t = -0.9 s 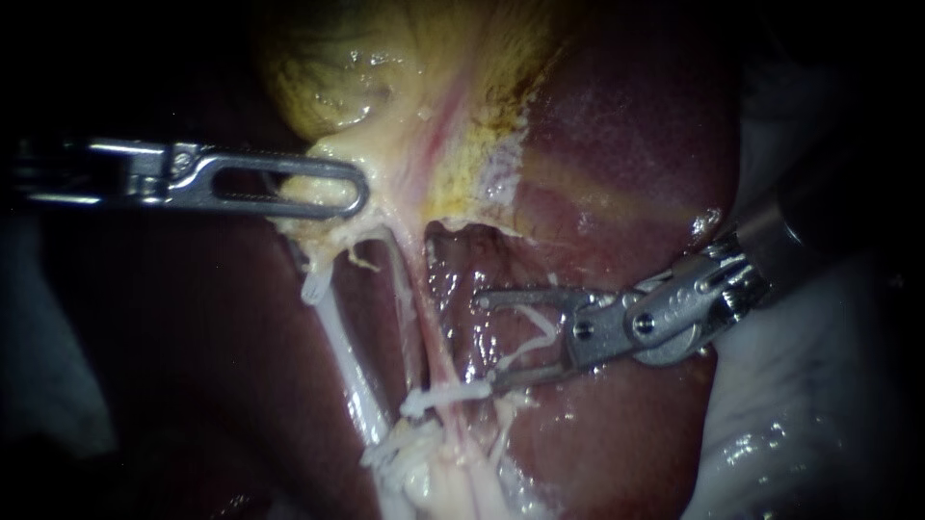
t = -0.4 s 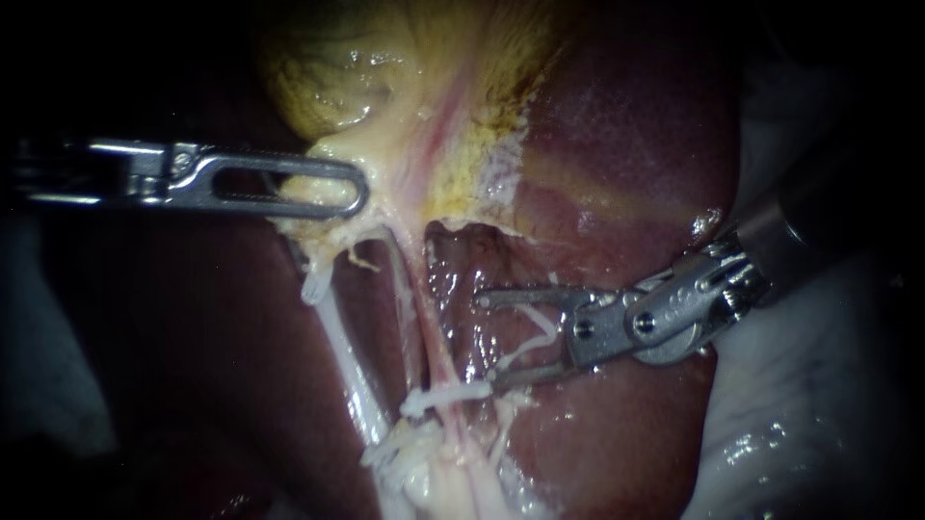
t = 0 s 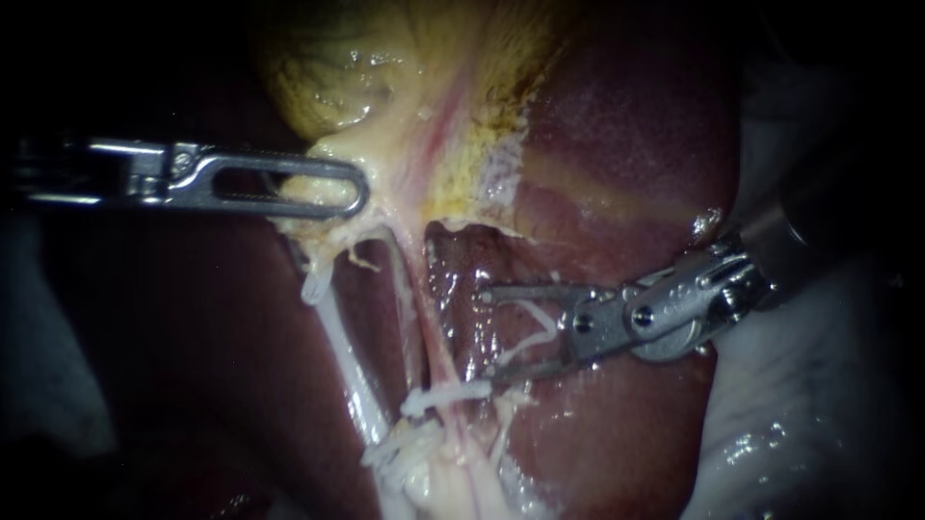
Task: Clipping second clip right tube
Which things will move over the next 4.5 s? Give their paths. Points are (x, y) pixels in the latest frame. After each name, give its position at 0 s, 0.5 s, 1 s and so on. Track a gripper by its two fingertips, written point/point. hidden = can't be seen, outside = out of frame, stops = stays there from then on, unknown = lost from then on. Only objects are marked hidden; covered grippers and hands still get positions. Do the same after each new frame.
white surgical clip: (525, 329) (522, 332) (518, 332) (515, 332) (508, 335) (498, 342) (472, 360) (445, 374) (429, 377) (418, 394)
right gripper: (477, 293)/(486, 380) (480, 300)/(481, 381) (477, 304)/(473, 377) (474, 308)/(464, 373) (468, 313)/(454, 376) (457, 321)/(440, 383) (429, 335)/(416, 403) (400, 347)/(390, 419) (383, 354)/(373, 416) (373, 383)/(363, 426)

